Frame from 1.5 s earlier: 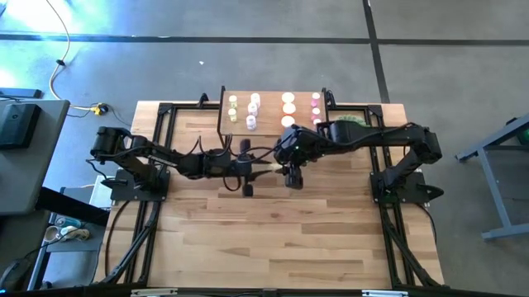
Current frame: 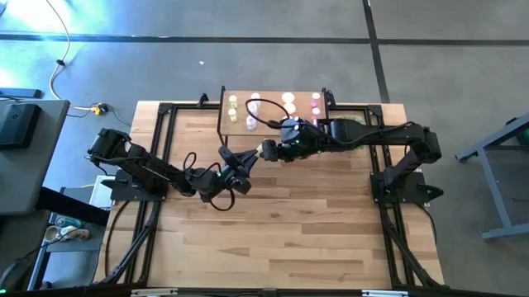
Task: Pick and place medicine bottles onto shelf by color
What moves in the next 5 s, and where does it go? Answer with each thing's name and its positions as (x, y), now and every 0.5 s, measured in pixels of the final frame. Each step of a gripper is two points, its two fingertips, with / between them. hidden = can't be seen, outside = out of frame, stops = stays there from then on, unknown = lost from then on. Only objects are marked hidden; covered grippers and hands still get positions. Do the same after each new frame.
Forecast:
robot's left gripper: (257, 152)/(259, 155) (257, 151)/(259, 154) (257, 151)/(259, 154) (257, 152)/(259, 155) (257, 153)/(258, 156) (257, 156)/(259, 160) (256, 160)/(258, 163) (247, 151)/(253, 158) (246, 149)/(254, 159) (264, 158)/(267, 169) (268, 150)/(268, 162)
robot's right gripper: (261, 155)/(269, 155) (256, 148)/(264, 150) (253, 148)/(262, 151) (255, 147)/(261, 149) (254, 149)/(260, 150) (254, 156)/(259, 156) (255, 158)/(258, 158) (257, 156)/(260, 155) (258, 149)/(261, 145) (261, 149)/(262, 143) (267, 149)/(269, 144)

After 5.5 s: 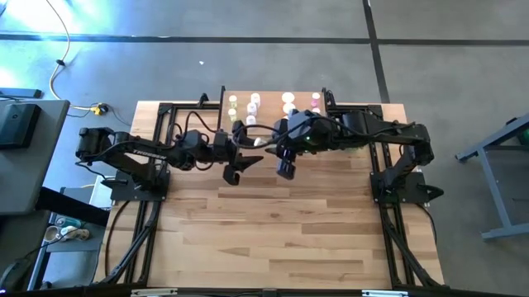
light green bottle with white cap: (260, 144) (255, 149) (256, 150) (256, 152) stops
robot's right gripper: (267, 150)/(268, 144) (261, 155)/(263, 149) (258, 157)/(259, 151) (260, 157)/(261, 151) (261, 158)/(263, 153) (265, 163)/(266, 157) (262, 161)/(263, 155) (262, 160)/(264, 154) (267, 163)/(270, 151) stops

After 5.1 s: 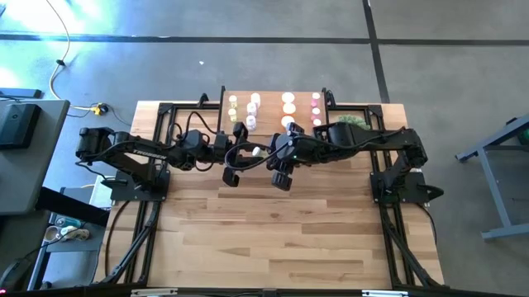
light green bottle with white cap: (260, 153) (258, 149) (254, 147) (252, 145) (252, 145) (254, 146) (256, 144) (256, 141) (240, 138) (231, 131) (231, 127)
robot's left gripper: (265, 150)/(264, 158) (266, 146)/(265, 161) (262, 137)/(261, 151) (261, 139)/(260, 149) (260, 143)/(259, 149) (261, 143)/(260, 149) (265, 146)/(264, 151) (260, 138)/(262, 143) (242, 139)/(245, 142) (232, 124)/(235, 127) (233, 126)/(236, 128)
robot's right gripper: (268, 160)/(270, 155) (267, 158)/(268, 153) (263, 153)/(265, 147) (259, 155)/(261, 149) (259, 156)/(261, 150) (261, 159)/(263, 149) (275, 156)/(279, 141) (283, 141)/(288, 126) (286, 136)/(291, 122) (288, 125)/(294, 112) (288, 122)/(295, 109)

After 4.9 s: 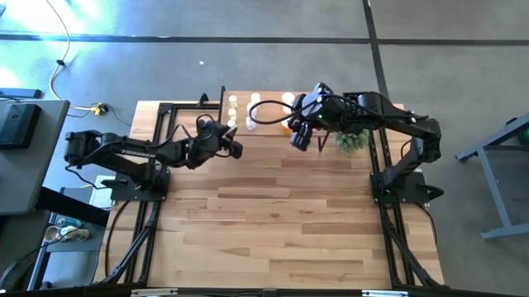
robot's left gripper: (233, 126)/(237, 128) (230, 126)/(234, 128) (231, 125)/(235, 127) (231, 125)/(235, 127) (230, 125)/(236, 128) (231, 126)/(237, 129) (231, 129)/(237, 133) (230, 132)/(236, 135) (229, 132)/(235, 136) (229, 137)/(234, 140) (230, 149)/(235, 153)

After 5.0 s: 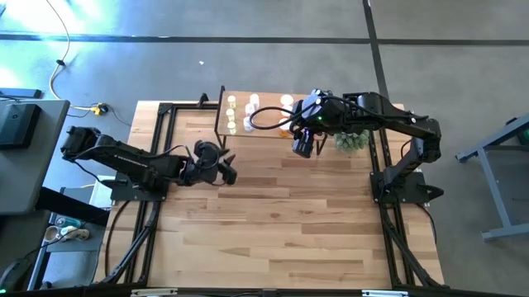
robot's left gripper: (230, 149)/(235, 153) (238, 155)/(242, 162) (241, 145)/(245, 151) (238, 134)/(242, 140) (234, 130)/(239, 135) (237, 136)/(242, 141) (234, 145)/(238, 151) (232, 155)/(235, 161) stops
robot's right gripper: (288, 131)/(293, 118) (288, 131)/(292, 118) (287, 129)/(291, 116) (287, 129)/(291, 115) (287, 129)/(291, 115) (288, 130)/(292, 116) (286, 128)/(290, 114) (275, 108)/(281, 96) (246, 100)/(252, 88) (241, 81)/(248, 69) (238, 101)/(243, 90)

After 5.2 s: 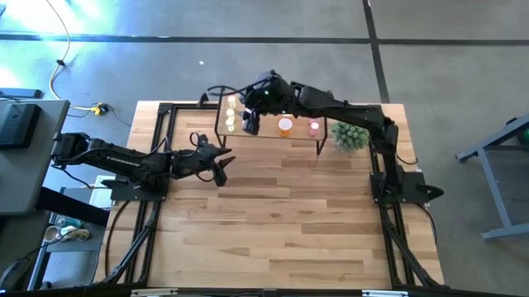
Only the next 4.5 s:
robot's right gripper: (237, 111)/(240, 99) (235, 123)/(238, 112) (239, 121)/(242, 110) (241, 120)/(245, 109) (245, 118)/(249, 107) (238, 110)/(242, 99) (235, 97)/(241, 86) (241, 105)/(246, 95) (244, 106)/(249, 96) (246, 105)/(252, 95)

